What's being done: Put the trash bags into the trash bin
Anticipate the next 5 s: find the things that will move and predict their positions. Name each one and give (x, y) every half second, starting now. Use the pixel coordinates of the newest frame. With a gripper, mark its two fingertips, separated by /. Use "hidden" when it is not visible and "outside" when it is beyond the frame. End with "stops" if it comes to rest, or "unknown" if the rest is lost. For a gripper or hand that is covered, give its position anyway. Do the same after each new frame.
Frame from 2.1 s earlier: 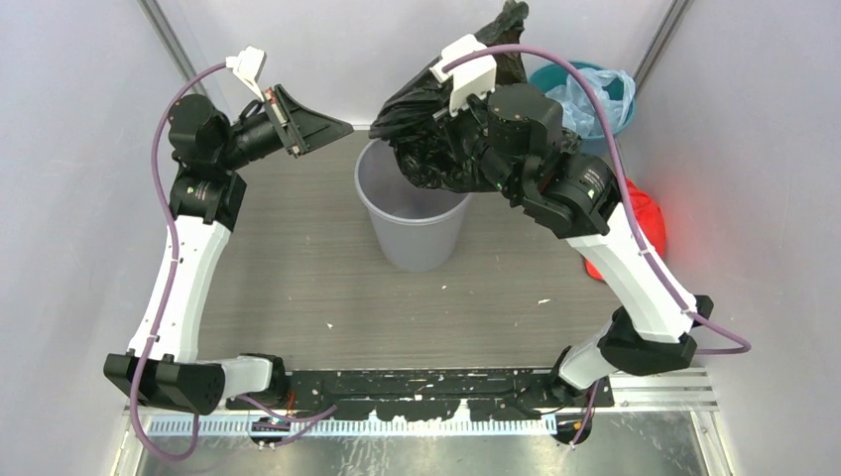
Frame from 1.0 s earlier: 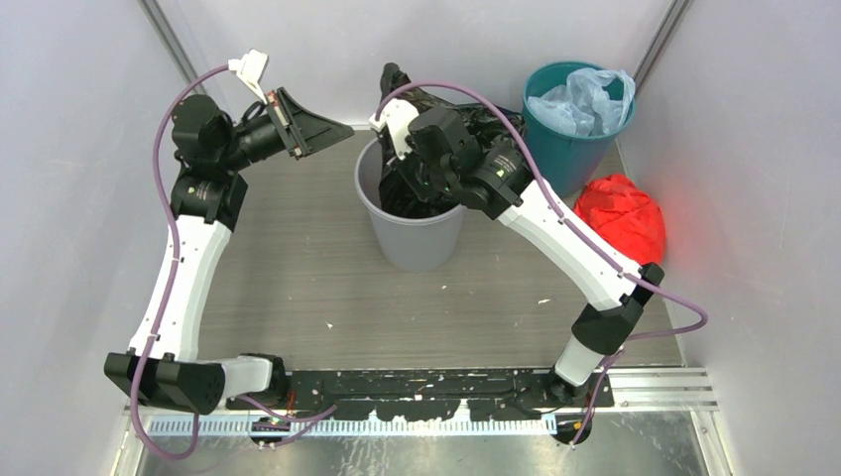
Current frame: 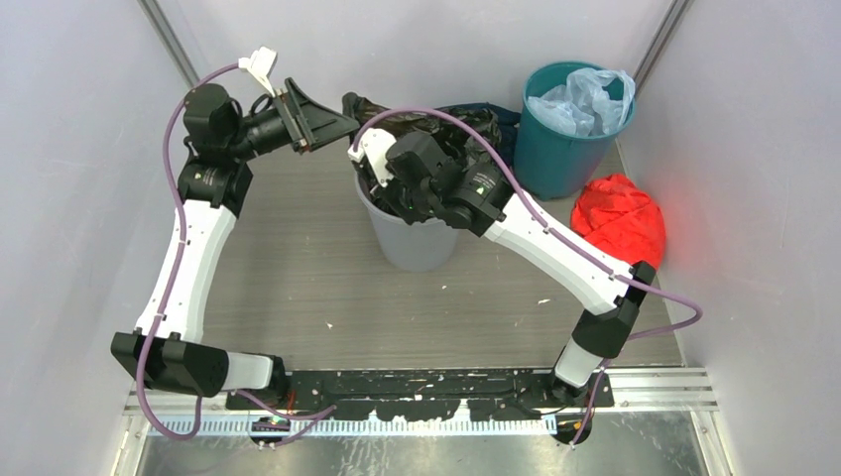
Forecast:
black trash bag: (426, 155) (422, 158) (417, 161) (414, 164) (410, 167) (405, 170) stops
robot's left gripper: (351, 128)/(357, 121) (345, 136)/(356, 130) (349, 143)/(349, 143) (345, 153)/(345, 153) (325, 167)/(325, 167) (312, 179)/(313, 179) stops
robot's right gripper: (395, 202)/(395, 201) (387, 214)/(387, 213) (379, 227)/(389, 215) (438, 180)/(474, 161) (469, 142)/(504, 140) (490, 125)/(519, 128) (471, 142)/(494, 144) (465, 148)/(486, 149) (465, 155)/(481, 155) (463, 162)/(468, 162) (487, 144)/(489, 144)

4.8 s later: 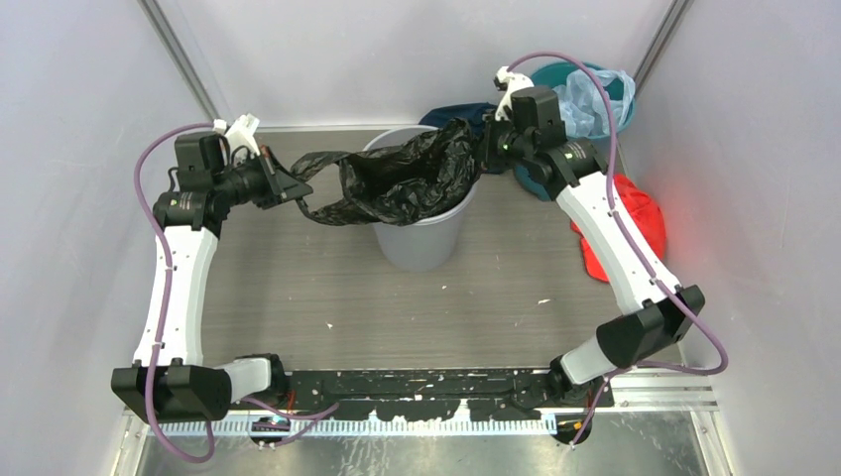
black trash bag: (402, 178) (410, 163) (409, 169) (406, 181) (407, 190) (408, 196) (411, 198) (414, 201) (417, 202) (417, 198) (417, 193)
robot's left gripper: (310, 188)/(311, 188) (307, 167)/(308, 167) (308, 165)/(308, 165) (311, 186)/(312, 186) (316, 193)/(317, 193) (327, 202)/(328, 201) (325, 202)/(326, 202) (319, 202)/(320, 202) (313, 208)/(314, 207) (321, 195)/(322, 194) (331, 186)/(333, 185)
robot's right gripper: (474, 154)/(476, 154) (505, 126)/(507, 126) (499, 145)/(501, 145) (487, 184)/(488, 184) (487, 205)/(489, 205) (487, 223)/(488, 223) (492, 227)/(494, 227) (504, 229)/(505, 229) (510, 228)/(511, 228) (508, 218)/(509, 218) (504, 203)/(505, 203)

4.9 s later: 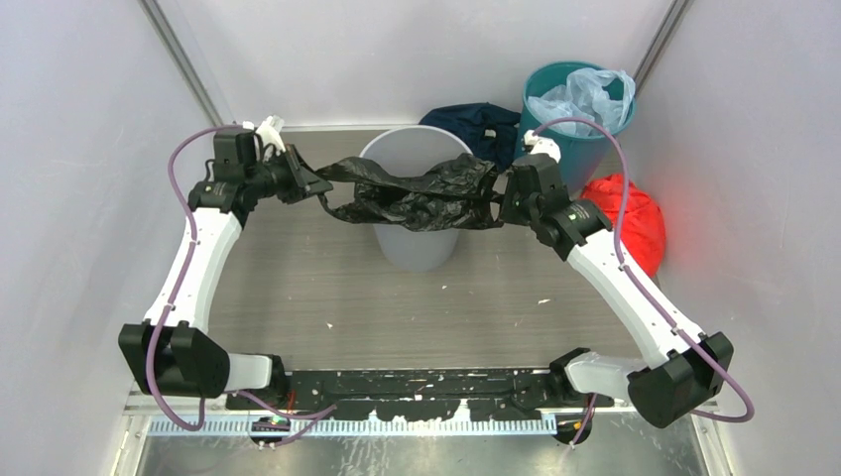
robot's left gripper: (330, 187)/(332, 186) (347, 193)/(349, 192) (354, 198)/(356, 197) (357, 200)/(359, 199) (359, 200)/(361, 199) (362, 202)/(363, 202) (363, 203)/(365, 203) (363, 203)/(364, 203) (362, 193)/(363, 193) (364, 175)/(366, 174) (366, 189)/(367, 188)
robot's right gripper: (504, 206)/(505, 206) (499, 187)/(501, 187) (495, 180)/(496, 180) (499, 176)/(501, 176) (494, 181)/(495, 182) (493, 191)/(494, 191) (492, 195)/(493, 195) (497, 199)/(498, 199) (502, 211)/(503, 211) (492, 224)/(492, 224) (502, 198)/(503, 198)

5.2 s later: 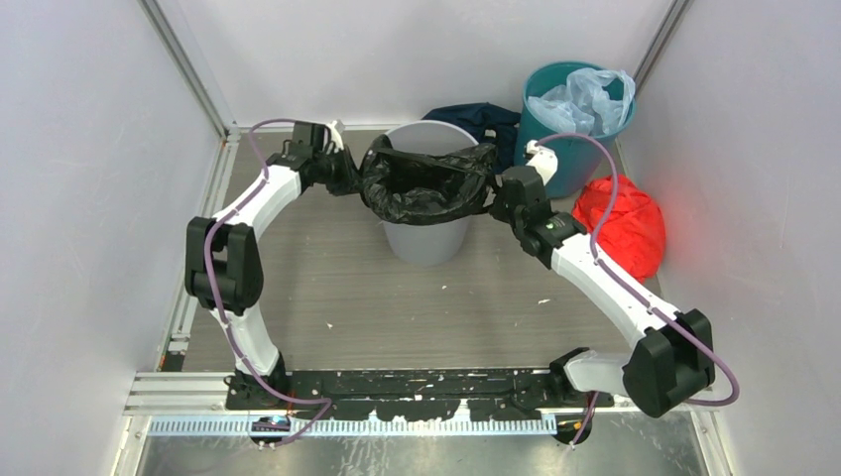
black trash bag: (427, 181) (438, 168) (435, 166) (439, 167) (438, 168) (439, 168) (439, 163) (440, 159) (440, 154) (443, 151) (447, 149)
grey trash bin: (428, 191) (438, 179) stops
robot's left gripper: (366, 189)/(368, 189) (358, 172)/(360, 171) (355, 164)/(357, 163) (364, 153)/(366, 151) (375, 125)/(378, 123) (379, 129)/(382, 127) (380, 139)/(383, 137) (380, 146)/(382, 144) (381, 137)/(384, 136) stops
robot's right gripper: (499, 199)/(502, 200) (528, 171)/(547, 175) (518, 180)/(541, 182) (520, 127)/(545, 127) (467, 139)/(488, 130) (447, 151)/(465, 138) (443, 161)/(455, 150) (470, 124)/(470, 124) (490, 100)/(491, 100) (512, 99)/(513, 99) (505, 109)/(506, 109)

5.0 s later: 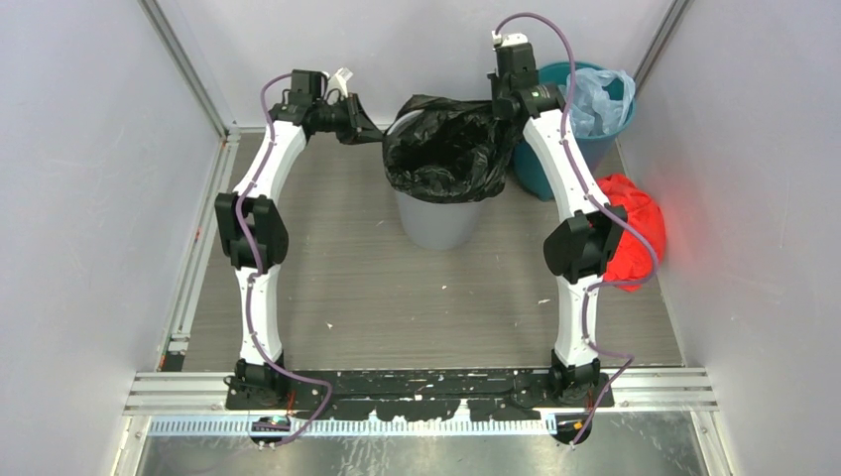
black trash bag: (447, 149) (444, 150) (437, 153) (434, 157) (425, 164) (436, 164) (436, 164) (436, 164) (436, 164) (440, 169) (448, 175)
robot's left gripper: (382, 138)/(384, 137) (383, 158)/(385, 157) (380, 164)/(381, 163) (354, 152)/(356, 151) (352, 138)/(353, 137) (352, 141)/(353, 140) (356, 132)/(358, 131) (379, 133)/(381, 131) (385, 135)/(387, 133) (394, 147)/(395, 145) (397, 176)/(399, 175)
robot's right gripper: (507, 107)/(507, 107) (499, 121)/(500, 120) (486, 150)/(486, 150) (485, 153)/(487, 153) (480, 145)/(502, 144) (480, 127)/(504, 130) (506, 140)/(532, 147) (484, 202)/(504, 213) (472, 202)/(491, 212) (467, 212)/(482, 220) (474, 231)/(481, 235)

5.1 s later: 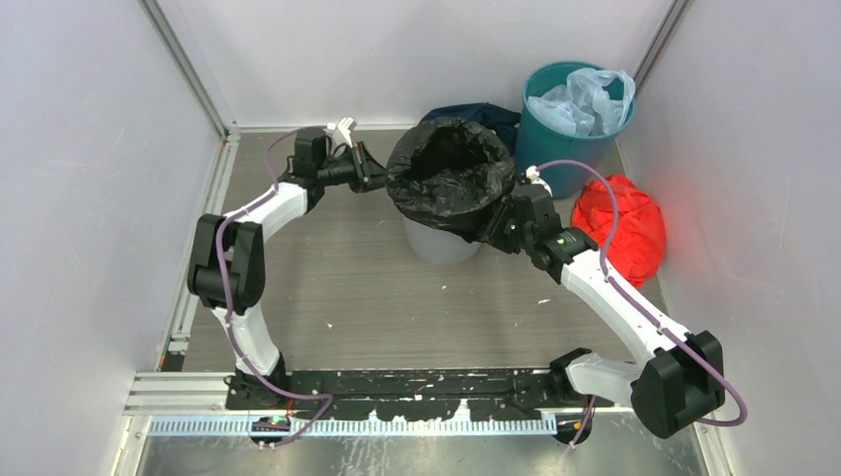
robot's left gripper: (398, 181)/(400, 180) (411, 224)/(413, 223) (406, 249)/(408, 248) (405, 240)/(408, 240) (394, 234)/(403, 230) (364, 239)/(389, 233) (368, 265)/(393, 264) (359, 266)/(385, 270) (363, 251)/(391, 254) (366, 241)/(395, 244) (368, 245)/(397, 247)
robot's right gripper: (476, 233)/(484, 237) (487, 237)/(495, 240) (504, 236)/(513, 240) (501, 253)/(516, 260) (517, 237)/(544, 247) (508, 252)/(537, 265) (502, 266)/(531, 273) (502, 272)/(534, 280) (525, 189)/(525, 189) (462, 128)/(462, 128) (446, 199)/(446, 199)

